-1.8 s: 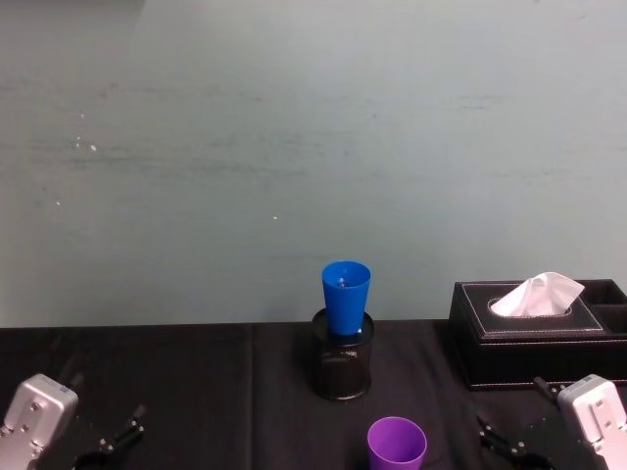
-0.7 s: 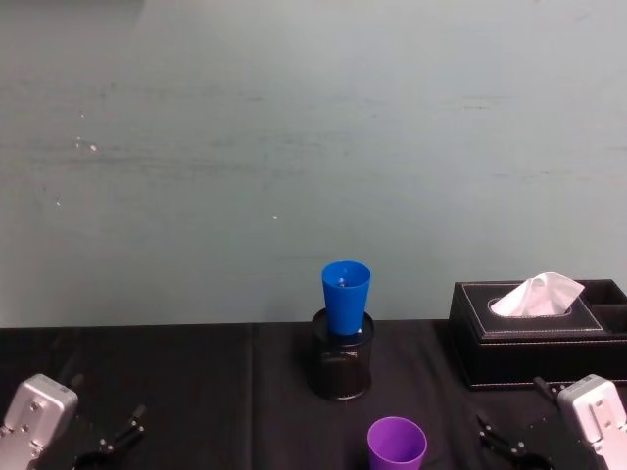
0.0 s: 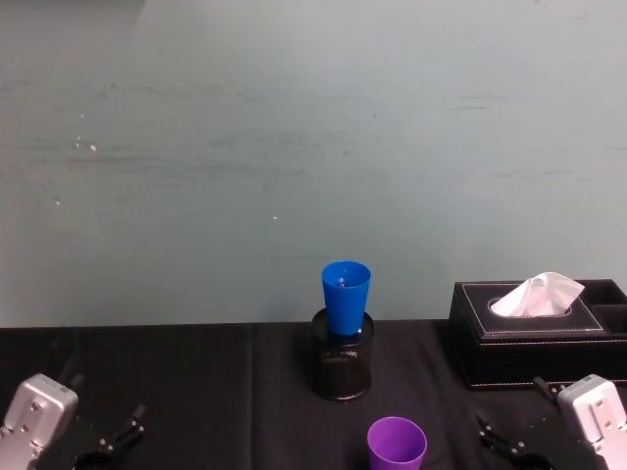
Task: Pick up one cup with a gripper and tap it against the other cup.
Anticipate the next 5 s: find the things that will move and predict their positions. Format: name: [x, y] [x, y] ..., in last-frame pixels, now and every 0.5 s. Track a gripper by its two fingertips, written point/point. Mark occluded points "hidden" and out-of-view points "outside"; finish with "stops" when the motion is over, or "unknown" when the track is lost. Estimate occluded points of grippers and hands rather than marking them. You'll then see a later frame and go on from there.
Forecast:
robot's right gripper: [480, 415]/[534, 382] [480, 414]/[534, 382] [480, 415]/[534, 382] [480, 414]/[534, 382] [476, 408]/[530, 376] [458, 451]/[502, 408] outside/[468, 437] outside/[439, 439] outside/[415, 429] outside/[402, 422] [370, 468]/[401, 420]

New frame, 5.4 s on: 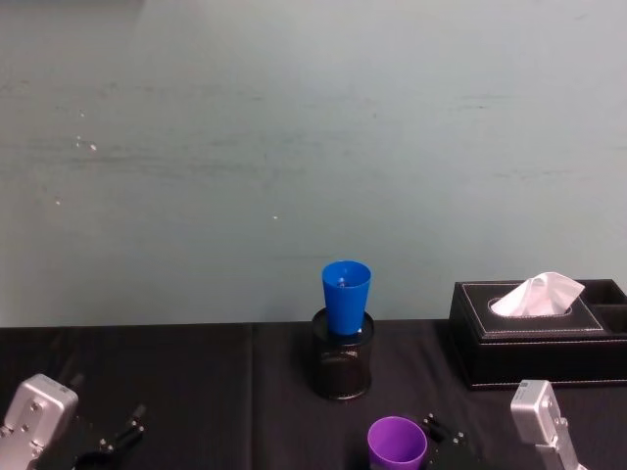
purple plastic cup: [396, 452] [396, 452] [396, 452] [396, 452] [396, 452] [396, 452] [396, 452] [396, 452] [391, 440] [388, 418] [385, 389]
robot's right gripper: [370, 468]/[401, 421] [373, 464]/[397, 425] [374, 462]/[396, 426] [374, 462]/[396, 426] [374, 462]/[396, 426] [374, 462]/[396, 426] [374, 462]/[396, 426] [374, 462]/[396, 426] [364, 463]/[385, 425] [368, 418]/[389, 379] [363, 393]/[381, 353]

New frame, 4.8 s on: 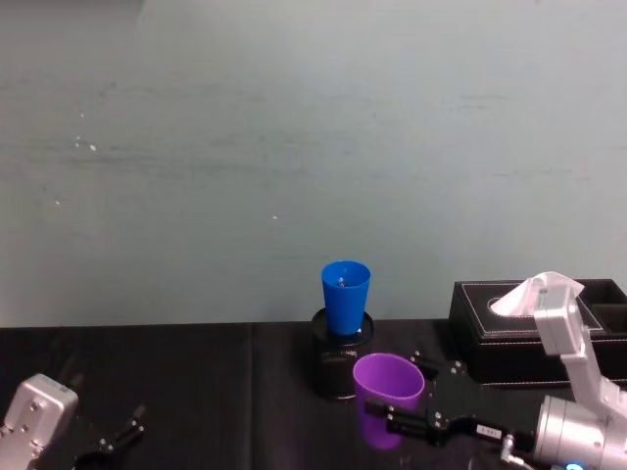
purple plastic cup: [387, 397] [383, 377] [383, 376] [383, 377] [383, 378] [383, 378] [383, 378] [383, 378] [382, 371] [379, 353] [373, 335]
robot's right gripper: [365, 402]/[384, 362] [362, 382]/[379, 343] [362, 382]/[379, 342] [362, 382]/[379, 343] [362, 383]/[379, 343] [362, 383]/[379, 343] [362, 383]/[379, 343] [362, 383]/[379, 343] [363, 383]/[380, 343] [365, 357]/[383, 323] [350, 333]/[369, 302]

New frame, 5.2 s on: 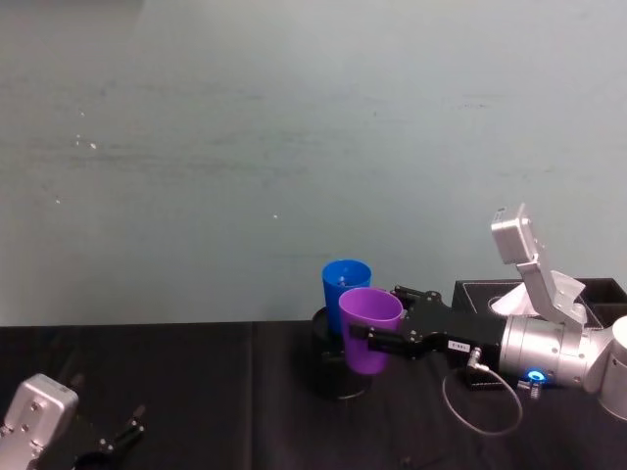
purple plastic cup: [369, 328] [364, 320] [361, 314] [358, 305] [357, 298] stops
robot's right gripper: [349, 327]/[367, 297] [344, 320]/[362, 291] [341, 311]/[360, 284] [338, 303]/[357, 277] [337, 294]/[356, 268] stops

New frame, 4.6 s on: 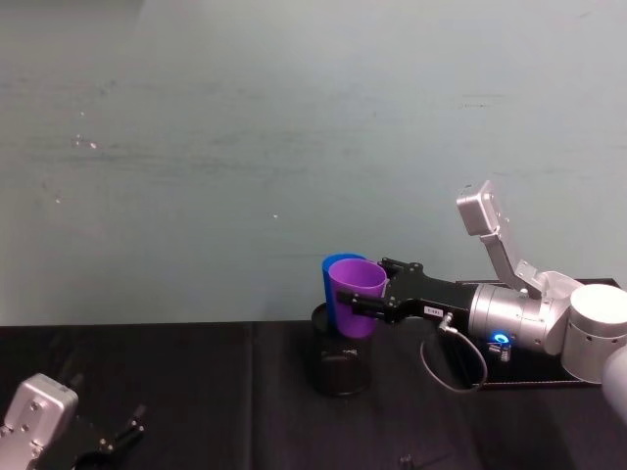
purple plastic cup: [357, 297] [357, 297] [357, 297] [354, 303] [351, 316] [350, 336] [350, 368] [350, 399] [349, 404] stops
robot's right gripper: [337, 293]/[357, 267] [337, 293]/[357, 267] [337, 293]/[357, 267] [334, 296]/[353, 269] [331, 316]/[349, 286] [330, 332]/[348, 300] [327, 362]/[343, 325] [328, 406]/[344, 366] [326, 413]/[342, 372] stops

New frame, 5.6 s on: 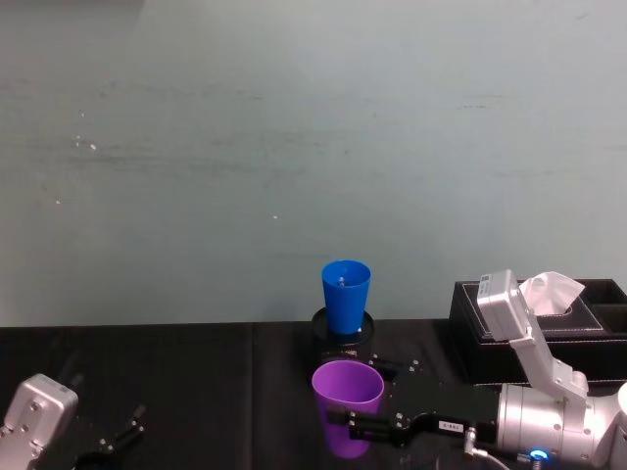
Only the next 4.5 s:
purple plastic cup: [348, 405] [348, 405] [348, 405] [346, 405] [348, 424] [351, 443] [351, 455] [351, 461] stops
robot's right gripper: [326, 411]/[343, 370] [326, 411]/[343, 370] [326, 411]/[343, 370] [326, 411]/[342, 370] [329, 427]/[345, 386] [332, 468]/[345, 424] outside/[344, 438] outside/[344, 441] stops

